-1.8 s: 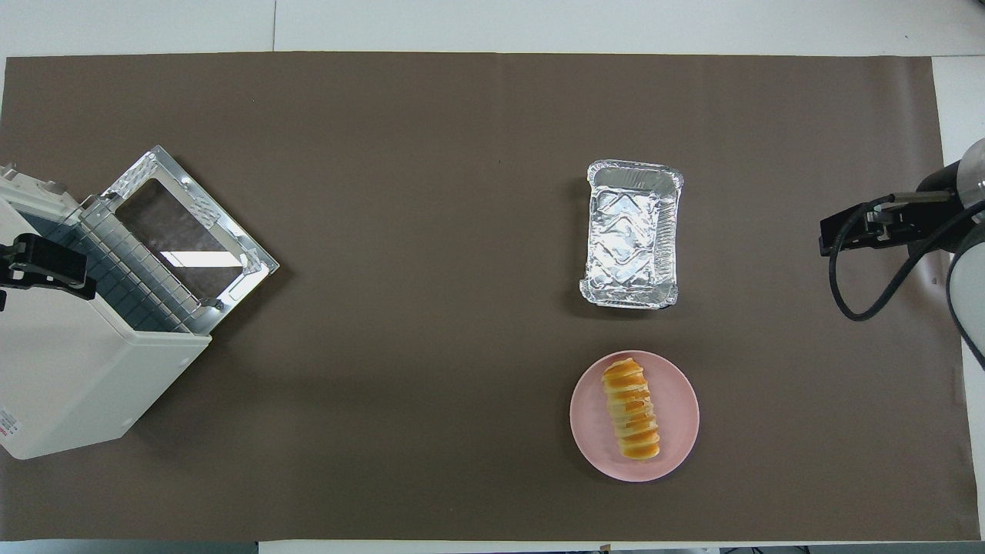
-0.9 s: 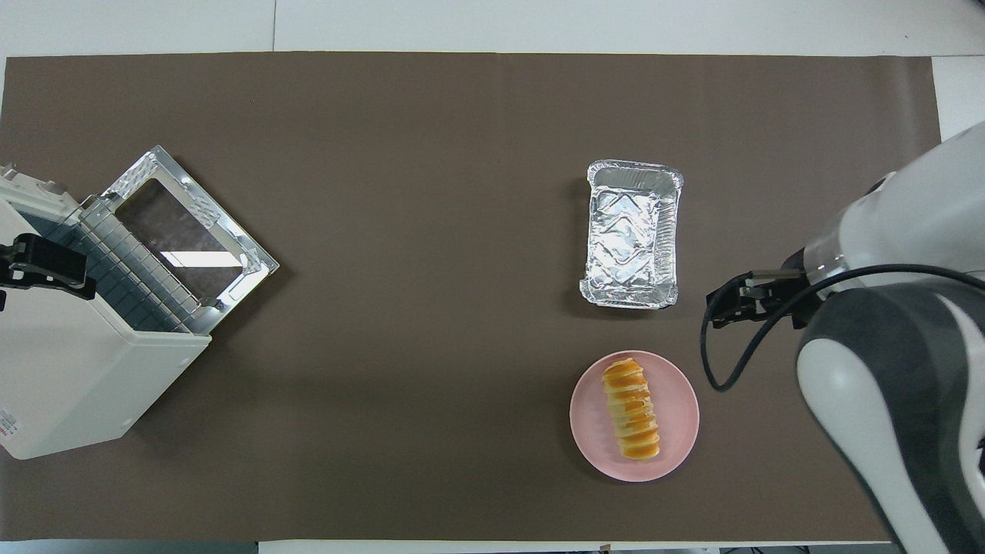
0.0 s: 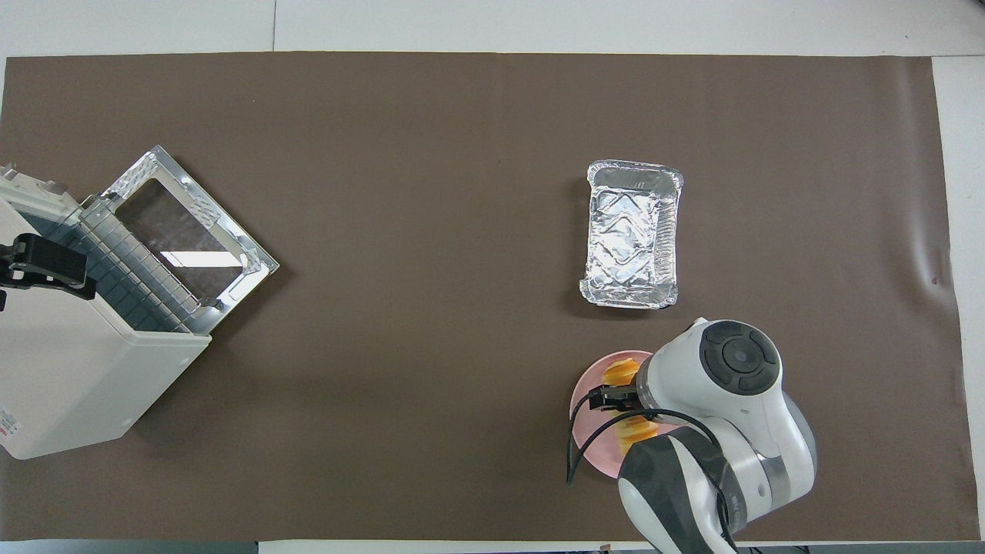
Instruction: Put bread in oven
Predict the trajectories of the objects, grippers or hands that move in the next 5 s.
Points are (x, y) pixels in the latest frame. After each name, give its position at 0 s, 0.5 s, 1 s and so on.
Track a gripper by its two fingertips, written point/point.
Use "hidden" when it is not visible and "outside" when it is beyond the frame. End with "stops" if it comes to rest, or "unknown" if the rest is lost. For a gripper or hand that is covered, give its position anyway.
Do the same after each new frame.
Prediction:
golden bread roll: (631, 408) (631, 408) (635, 406) (662, 366) (652, 270) (622, 237) (614, 239) (614, 242) (614, 242) (593, 225) (485, 220)
aluminium foil tray: (631, 234) (631, 234) (631, 234) (631, 234) (631, 234) (631, 234) (629, 236) (628, 239) (630, 239) (604, 221) (494, 217)
robot's right gripper: (660, 404)/(604, 404) (651, 403)/(614, 403) (636, 402)/(625, 402) (660, 379)/(655, 379) (662, 262)/(658, 261) (621, 220)/(617, 220) (633, 234)/(609, 231) (694, 236)/(641, 231) (678, 265)/(654, 262) (652, 249)/(651, 249) (529, 241)/(528, 241)

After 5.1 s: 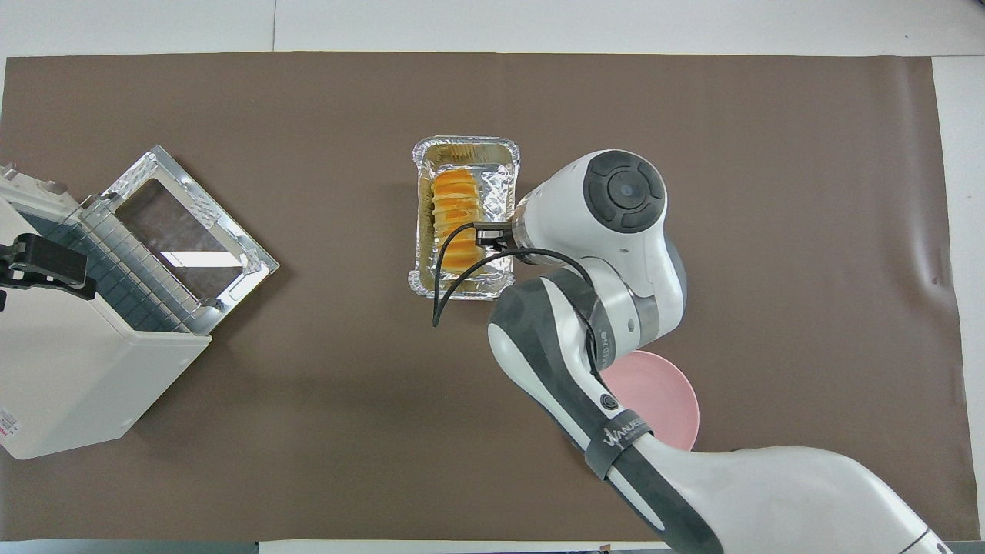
golden bread roll: (457, 220) (400, 236) (388, 249) (388, 252) (388, 252) (388, 252) (388, 252) (388, 252) hidden hidden (360, 243)
aluminium foil tray: (465, 217) (406, 234) (394, 246) (394, 249) (394, 249) (394, 249) (394, 249) (394, 249) (394, 249) (389, 249) (365, 240)
robot's left gripper: (83, 289)/outside (83, 289)/outside (83, 289)/outside (90, 289)/(4, 300) (186, 240)/(101, 250) (361, 208)/(295, 212) (418, 233)/(359, 235) (443, 245)/(388, 249) (457, 253)/(404, 259) (436, 255)/(418, 258) (411, 242)/(410, 242)
robot's right gripper: (505, 248)/(504, 248) (434, 264)/(433, 264) (438, 275)/(415, 272) (486, 251)/(424, 249) (695, 205)/(624, 216) (804, 250)/(731, 258) (863, 262)/(785, 265) (893, 258)/(811, 260) (896, 265)/(815, 267) stops

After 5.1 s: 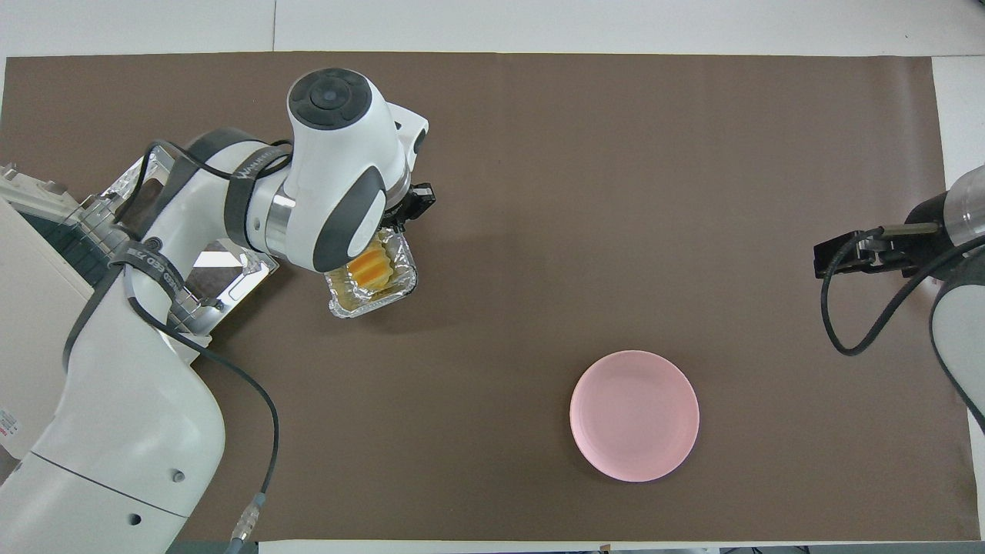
golden bread roll: (360, 243) (230, 220) (134, 230) (106, 271) (103, 283) stops
aluminium foil tray: (359, 237) (223, 210) (131, 223) (102, 253) (98, 263) stops
robot's left gripper: (397, 224)/(396, 225) (263, 173)/(262, 174) (161, 189)/(160, 190) (140, 234)/(139, 234) (131, 252)/(130, 253) (138, 246)/(117, 258) (152, 194)/(95, 229) (118, 156)/(49, 189) (31, 228)/outside outside (14, 282)/outside

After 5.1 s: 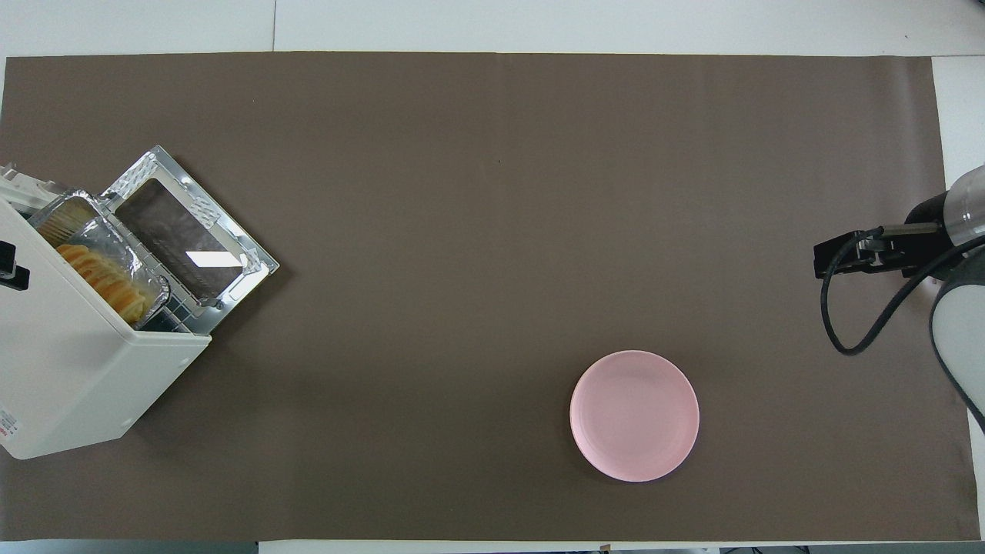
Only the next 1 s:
robot's left gripper: (14, 280)/outside (55, 272)/outside (69, 275)/outside

